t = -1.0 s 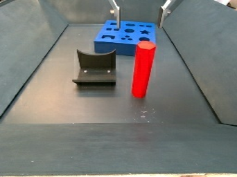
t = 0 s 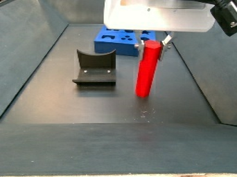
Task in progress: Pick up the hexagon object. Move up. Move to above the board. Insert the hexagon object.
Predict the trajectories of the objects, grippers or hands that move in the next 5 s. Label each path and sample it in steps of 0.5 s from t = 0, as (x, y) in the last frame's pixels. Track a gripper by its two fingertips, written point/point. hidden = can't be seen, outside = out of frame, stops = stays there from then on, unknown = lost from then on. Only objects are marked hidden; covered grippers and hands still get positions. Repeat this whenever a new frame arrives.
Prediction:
red hexagonal peg: (148, 68) (146, 68) (144, 65) (146, 43) (130, 27) (115, 28) (123, 10) (127, 3) hidden hidden hidden
gripper: (142, 58)/(158, 59) (140, 58)/(156, 58) (139, 54)/(156, 55) (140, 30)/(158, 31) (122, 2)/(144, 3) (105, 2)/(127, 4) outside outside outside outside outside

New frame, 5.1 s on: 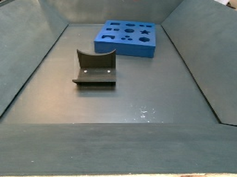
red hexagonal peg: hidden (143, 1) (144, 9) (145, 16) (146, 17) (146, 18) (146, 18) (146, 24) (145, 25) (143, 26) (143, 25)
gripper: outside outside outside (140, 5)/(151, 5) (142, 6)/(153, 6) (142, 5)/(153, 6) (141, 6)/(152, 6) (141, 12)/(152, 13) (141, 14)/(151, 14) (138, 14)/(148, 15) (138, 13)/(148, 14)

